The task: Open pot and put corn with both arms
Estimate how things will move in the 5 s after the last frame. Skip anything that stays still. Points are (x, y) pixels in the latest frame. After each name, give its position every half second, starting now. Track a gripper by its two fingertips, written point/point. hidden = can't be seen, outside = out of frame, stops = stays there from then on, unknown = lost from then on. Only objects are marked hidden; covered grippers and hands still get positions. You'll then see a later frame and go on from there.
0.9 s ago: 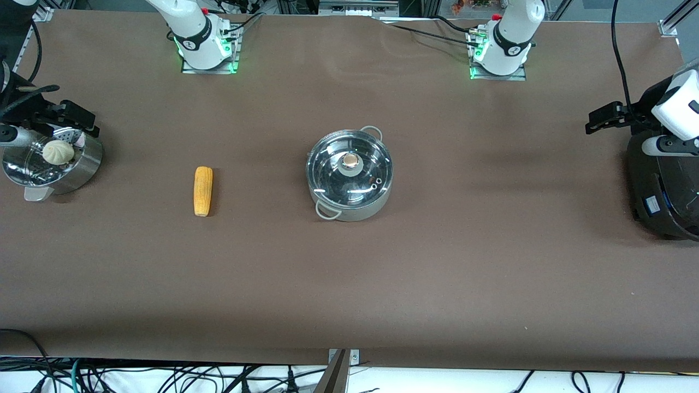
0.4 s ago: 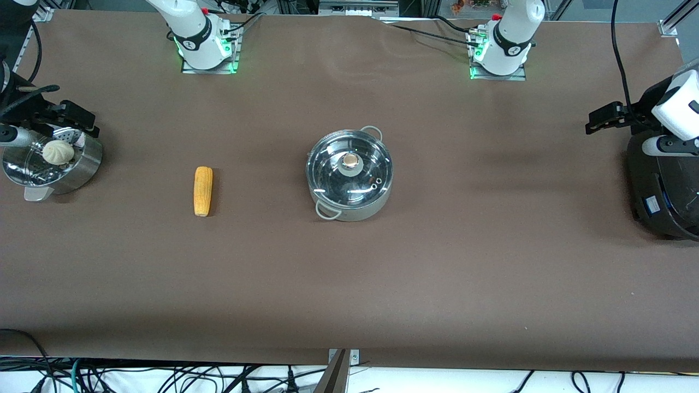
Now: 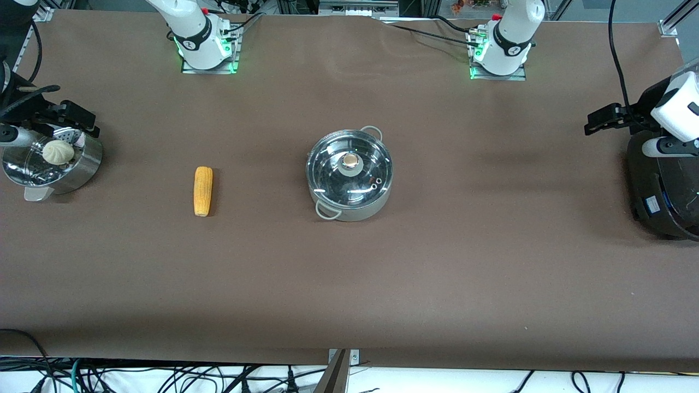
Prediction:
yellow corn cob: (203, 191) (203, 191) (203, 191) (203, 191) (203, 191) (203, 191) (203, 191) (203, 191) (203, 193) (196, 194) (227, 180)
glass pot lid: (349, 168) (349, 168) (349, 168) (349, 168) (349, 168) (349, 168) (349, 168) (349, 168) (349, 168) (351, 167) (385, 169)
robot's left gripper: (587, 130)/(629, 130) (583, 131)/(625, 130) (580, 132)/(622, 132) (577, 132)/(619, 132) (550, 138)/(592, 136) (411, 164)/(447, 163) (344, 168)/(376, 164) (331, 161)/(362, 156) (339, 161)/(356, 159) (342, 161)/(358, 158) (377, 158)/(396, 155)
robot's right gripper: (55, 134)/(96, 134) (56, 134)/(98, 134) (57, 135)/(99, 135) (57, 135)/(99, 135) (73, 138)/(114, 137) (140, 172)/(174, 168) (172, 188)/(202, 185) (189, 189)/(215, 187) (198, 191)/(212, 189) (187, 191)/(201, 190) (217, 177)/(228, 175)

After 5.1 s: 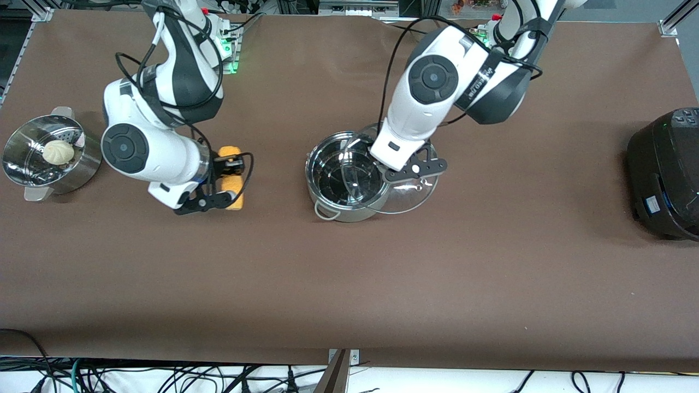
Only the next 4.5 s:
yellow corn cob: (232, 178) (296, 172) (351, 171) (353, 177) stops
glass pot lid: (390, 169) (468, 196) (501, 201) (491, 192) stops
robot's left gripper: (381, 160)/(400, 157) (468, 189)/(486, 189) (496, 191)/(511, 194) (488, 184)/(503, 187) (488, 183)/(517, 188) (526, 160)/(560, 167) (567, 132)/(609, 137) (577, 133)/(620, 136) stops
robot's right gripper: (228, 174)/(239, 172) (295, 167)/(306, 166) (347, 168)/(357, 167) (343, 175)/(359, 174) (329, 178)/(360, 176) (266, 181)/(301, 181) (145, 186)/(185, 187) (83, 143)/(127, 144) (67, 139)/(108, 143) (65, 140)/(106, 143)

